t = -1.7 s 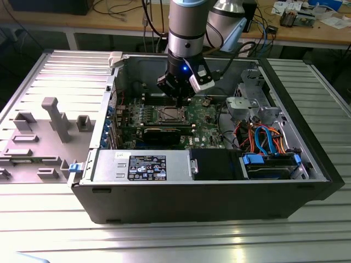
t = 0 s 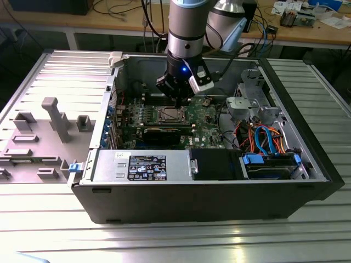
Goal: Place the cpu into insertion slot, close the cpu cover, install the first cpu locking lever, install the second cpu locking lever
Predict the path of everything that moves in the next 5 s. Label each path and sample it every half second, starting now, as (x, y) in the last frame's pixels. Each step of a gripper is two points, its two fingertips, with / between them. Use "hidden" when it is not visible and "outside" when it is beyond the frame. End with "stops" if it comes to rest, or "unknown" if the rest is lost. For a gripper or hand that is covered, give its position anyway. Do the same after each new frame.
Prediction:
gripper: (177, 110)/(177, 110) (177, 112)/(177, 112) (176, 112)/(175, 112) (174, 114)/(174, 114) (172, 117)/(172, 117) (171, 119)/(170, 119) (167, 121)/(166, 121) (165, 122)/(165, 122) (163, 122)/(163, 122) (162, 124)/(161, 124) (160, 125)/(160, 125)

